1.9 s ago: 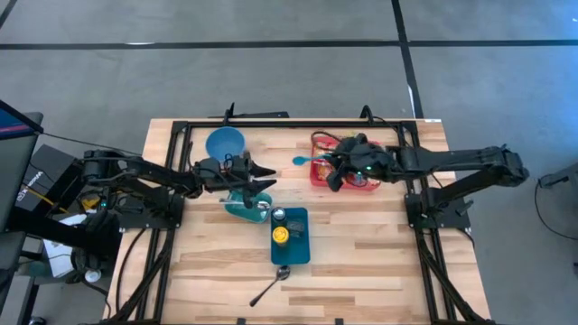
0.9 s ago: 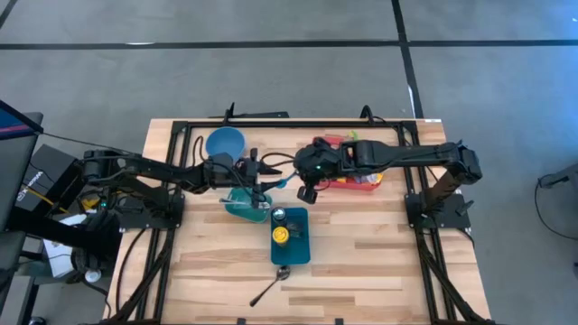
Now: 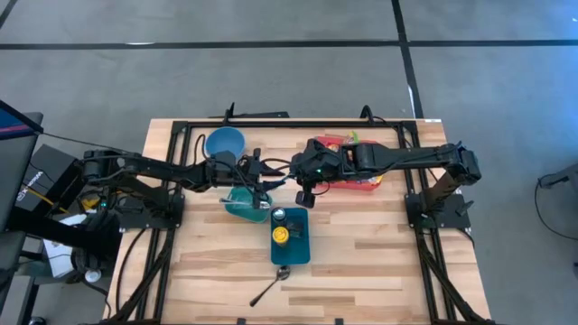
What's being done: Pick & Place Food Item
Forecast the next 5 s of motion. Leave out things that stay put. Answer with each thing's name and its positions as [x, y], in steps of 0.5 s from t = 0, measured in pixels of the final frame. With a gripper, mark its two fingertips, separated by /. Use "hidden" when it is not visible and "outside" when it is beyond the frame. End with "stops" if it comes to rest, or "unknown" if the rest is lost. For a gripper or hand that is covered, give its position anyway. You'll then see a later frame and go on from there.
blue plastic spoon: [285, 179] [284, 179] [284, 179] [283, 178] [282, 176] [281, 170] [280, 162] [278, 153] [275, 148] stops
robot's left gripper: [285, 175]/[285, 182] [285, 179]/[285, 180] [285, 179]/[285, 179] [285, 178]/[285, 178] [285, 178]/[285, 178] [285, 169]/[285, 169] [285, 161]/[285, 161] [281, 150]/[281, 151] [278, 144]/[278, 144] stops
robot's right gripper: [290, 175]/[290, 174] [290, 175]/[290, 174] [290, 175]/[290, 174] [289, 175]/[290, 172] [286, 173]/[288, 165] [298, 169]/[301, 160] [304, 172]/[307, 164] [306, 173]/[308, 167] [296, 170]/[297, 167] [282, 172]/[283, 168] [278, 167]/[278, 163]

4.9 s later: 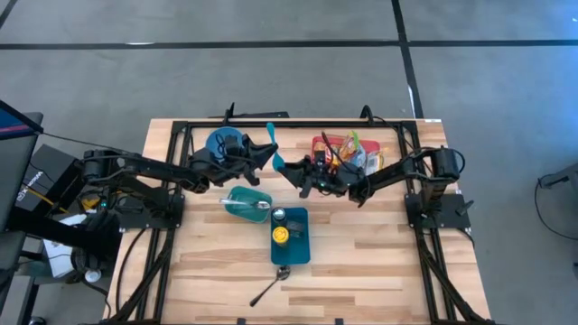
blue plastic spoon: [275, 147] [275, 147] [275, 148] [274, 149] [274, 148] [275, 153] [277, 162] [279, 170] [279, 174] [279, 177] [281, 180]
robot's left gripper: [277, 145]/[277, 145] [277, 144]/[277, 144] [277, 144]/[278, 145] [280, 148]/[282, 153] [274, 148]/[278, 156] [264, 150]/[267, 158] [259, 153]/[263, 161] [260, 159]/[263, 166] [260, 162]/[262, 168] [263, 166]/[265, 171] [266, 170]/[267, 175]
robot's right gripper: [278, 167]/[279, 164] [278, 163]/[278, 162] [278, 162]/[278, 162] [279, 162]/[279, 162] [279, 161]/[279, 161] [285, 159]/[285, 159] [293, 167]/[293, 167] [295, 176]/[295, 176] [295, 181]/[295, 181] stops

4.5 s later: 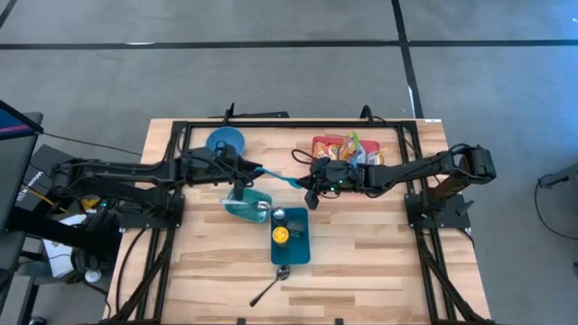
blue plastic spoon: [279, 177] [281, 180] [281, 181] [281, 181] [281, 181] [281, 181] [276, 182] [269, 183] [261, 185] [253, 189] [250, 192]
robot's left gripper: [263, 166]/[264, 171] [266, 169]/[267, 174] [266, 172]/[267, 174] [266, 173]/[266, 174] [266, 173]/[266, 174] [266, 173]/[266, 174] [266, 174]/[266, 174] [263, 174]/[263, 174] [250, 177]/[250, 177] [239, 179]/[239, 179] [232, 180]/[232, 180]
robot's right gripper: [296, 182]/[296, 182] [298, 185]/[298, 185] [298, 185]/[298, 185] [298, 185]/[298, 185] [298, 185]/[298, 185] [298, 185]/[298, 185] [297, 186]/[299, 183] [306, 182]/[307, 178] [309, 183]/[311, 178] stops

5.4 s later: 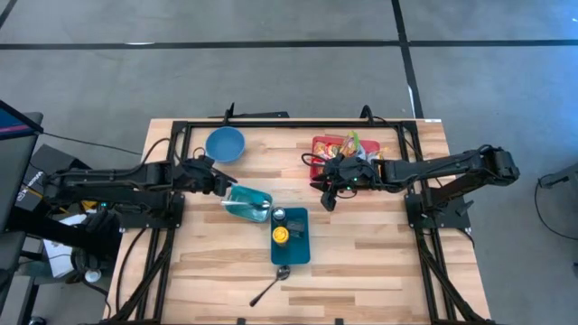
robot's left gripper: [231, 183]/[231, 183] [231, 186]/[232, 186] [231, 189]/[232, 189] [230, 190]/[233, 190] [224, 194]/[227, 195] [224, 194]/[227, 195] [242, 201]/[242, 204] [237, 216]/[232, 222] [245, 244]/[240, 250] [257, 251]/[254, 256] [258, 259]/[257, 263]
robot's right gripper: [311, 185]/[312, 180] [311, 185]/[312, 180] [311, 185]/[312, 180] [311, 185]/[312, 180] [311, 184]/[312, 180] [311, 184]/[312, 180] [311, 184]/[312, 180] [311, 185]/[312, 180] [316, 188]/[317, 183] [316, 199]/[318, 194] [318, 189]/[320, 184]

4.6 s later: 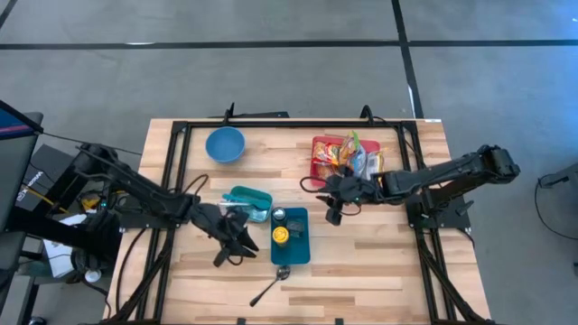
dark teal tray: [290, 236] [290, 236] [290, 236] [290, 236] [290, 235] [292, 232] [294, 226] [298, 216] [300, 211] stops
yellow-lidded jar: [281, 237] [281, 237] [281, 237] [281, 237] [281, 235] [283, 232] [285, 226] [289, 216] [292, 210] stops
silver-topped shaker: [279, 217] [279, 217] [279, 217] [279, 217] [280, 215] [281, 212] [284, 206] [287, 196] [290, 191] stops
clear glass shaker: [295, 227] [295, 227] [295, 227] [295, 227] [296, 226] [297, 224] [299, 218] [303, 209] stops
robot's left gripper: [258, 253]/[255, 258] [259, 262]/[258, 265] [265, 267]/[265, 268] [269, 271]/[269, 271] [271, 267]/[271, 267] [273, 268]/[273, 268] [278, 254]/[278, 254] [281, 241]/[281, 241] [282, 242]/[282, 242] [275, 264]/[275, 264] [275, 262]/[275, 262]
robot's right gripper: [317, 197]/[318, 192] [318, 187]/[321, 182] stops

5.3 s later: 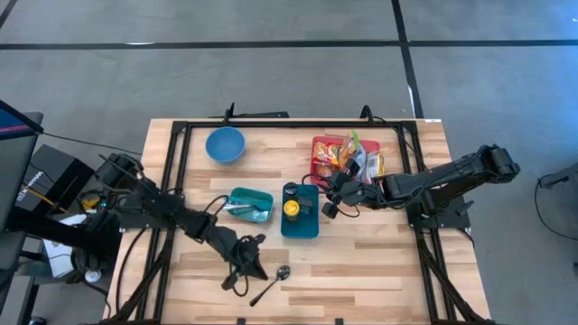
robot's left gripper: [267, 279]/[267, 279] [282, 277]/[282, 277] [283, 273]/[283, 273] [283, 268]/[283, 268] [283, 264]/[282, 270] [284, 266]/[283, 272] [285, 270]/[284, 275] [283, 273]/[283, 274] stops

